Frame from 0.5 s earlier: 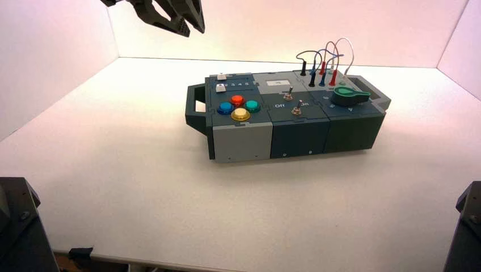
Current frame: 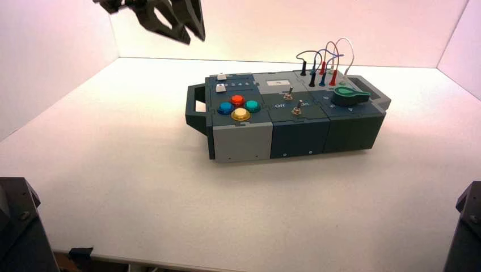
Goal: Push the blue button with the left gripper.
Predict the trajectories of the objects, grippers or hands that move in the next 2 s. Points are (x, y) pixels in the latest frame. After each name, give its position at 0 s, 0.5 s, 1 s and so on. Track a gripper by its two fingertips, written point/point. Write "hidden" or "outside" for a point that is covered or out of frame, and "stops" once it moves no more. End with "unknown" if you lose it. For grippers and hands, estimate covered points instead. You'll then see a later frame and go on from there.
robot's left gripper: (172, 42)/(215, 33) (203, 71)/(203, 71) (215, 79)/(215, 79) (226, 91)/(226, 91) (226, 102)/(226, 102)

